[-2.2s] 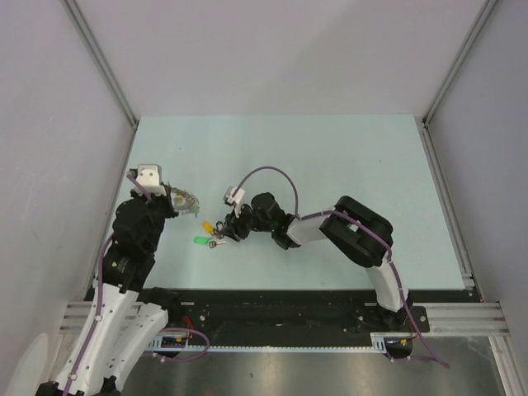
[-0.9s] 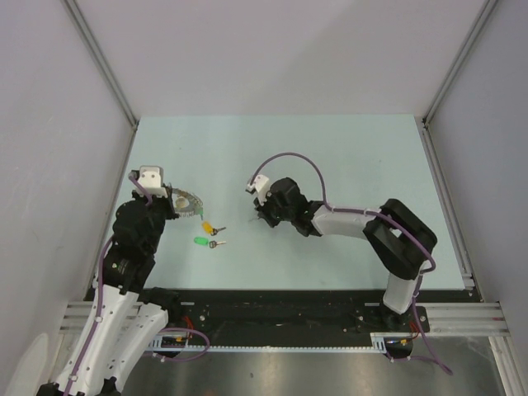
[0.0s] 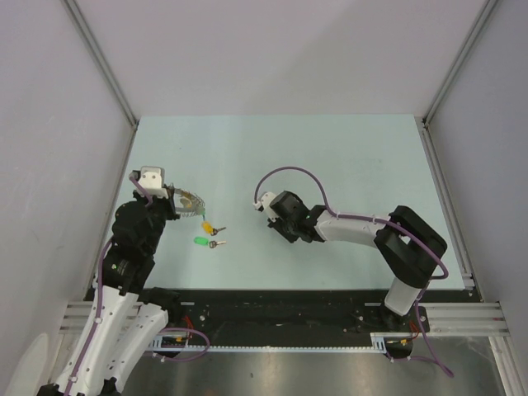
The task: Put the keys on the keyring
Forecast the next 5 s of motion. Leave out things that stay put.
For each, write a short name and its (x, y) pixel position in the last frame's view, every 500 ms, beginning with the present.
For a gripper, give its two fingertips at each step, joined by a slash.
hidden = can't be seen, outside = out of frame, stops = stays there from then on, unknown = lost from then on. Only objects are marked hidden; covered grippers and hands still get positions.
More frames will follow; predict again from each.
large metal keyring with small rings: (186, 203) (188, 203) (190, 204) (197, 206) (196, 206) (196, 205) (209, 210) (236, 221) (263, 232) (269, 229) (265, 246)
robot's left gripper: (172, 187)/(172, 187) (173, 187)/(173, 187) (176, 187)/(176, 187) (185, 189)/(185, 189) (184, 188)/(184, 188) (185, 188)/(185, 188) (196, 189)/(196, 189) (232, 205)/(232, 205) (260, 223)/(260, 223) (266, 218)/(266, 218) (266, 232)/(266, 232)
robot's right gripper: (287, 231)/(288, 231) (286, 229)/(290, 225) (289, 232)/(293, 230) (292, 238)/(296, 236) (287, 235)/(291, 232) (288, 233)/(288, 233) (287, 229)/(287, 229) (294, 225)/(294, 225) (292, 215)/(292, 215) (288, 214)/(288, 214) (280, 225)/(280, 225)

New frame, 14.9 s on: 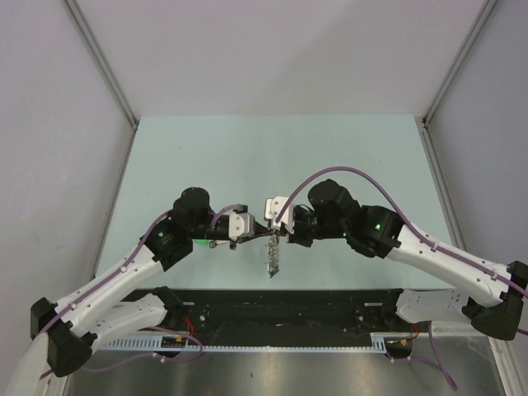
large metal keyring with small rings: (273, 243) (272, 241) (273, 239) (272, 234) (272, 234) (272, 231) (272, 230) stops
key with black tag: (277, 235) (277, 234) (277, 232) (277, 229) (278, 228) (277, 226) (277, 224) (276, 223) (277, 222) (278, 220) (279, 219)
robot's left gripper: (273, 233)/(273, 233) (272, 231)/(272, 231) (272, 227)/(272, 227) (271, 221)/(271, 221) (272, 220)/(272, 220) (272, 218)/(272, 218) (272, 216)/(272, 216) stops
robot's right gripper: (276, 232)/(276, 232) (275, 230)/(275, 230) (277, 229)/(277, 229) (281, 231)/(283, 224) (284, 226)/(286, 216) (279, 221)/(282, 212) (279, 220)/(281, 213) (277, 221)/(281, 210) stops

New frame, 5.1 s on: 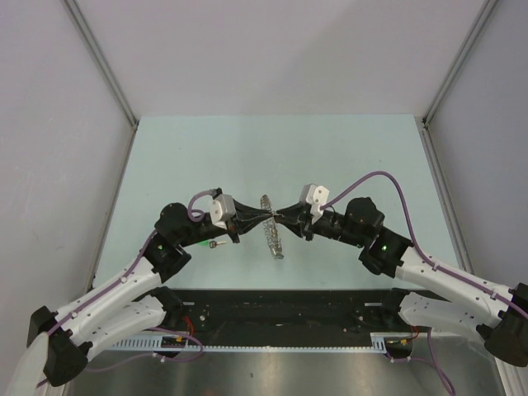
large metal keyring with small rings: (271, 227) (275, 234) (279, 242) (283, 249) (281, 257) (283, 256) (281, 253) (277, 247) (281, 244) (276, 249) (282, 256)
key with black tag: (279, 219) hidden hidden hidden hidden hidden hidden (287, 236) (286, 236) hidden hidden
robot's left gripper: (272, 213)/(272, 213) (270, 211)/(272, 217) (273, 213)/(274, 229) (276, 225)/(274, 240) (280, 238)/(279, 245) (280, 239)/(279, 244) (280, 241)/(280, 241) (279, 231)/(279, 231) (282, 228)/(282, 228) (274, 223)/(277, 234) (280, 229)/(278, 248)
robot's right gripper: (274, 217)/(276, 212) (279, 223)/(279, 223) (282, 230)/(282, 230) (282, 244)/(282, 244) (282, 245)/(282, 245) (282, 245)/(282, 245) (285, 244)/(285, 244) (286, 236)/(286, 236) (283, 235)/(283, 235) (287, 239)/(287, 239) (289, 246)/(289, 246)

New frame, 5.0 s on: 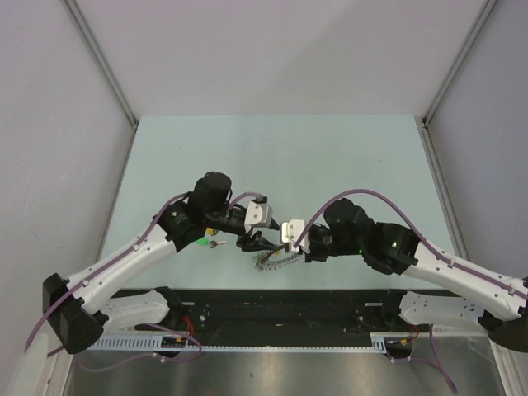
large metal keyring with small rings: (282, 256) (281, 258) (283, 263) (281, 262) (279, 255) (279, 257) (282, 258) (281, 264) stops
robot's left gripper: (281, 231)/(278, 248) (285, 242)/(282, 253) (285, 249)/(285, 249) (284, 242)/(284, 242) (284, 235)/(284, 235) (279, 230)/(280, 233) (271, 221)/(274, 235) (282, 241)/(279, 254) (283, 249)/(281, 259) (282, 254)/(282, 254) (281, 249)/(281, 249)

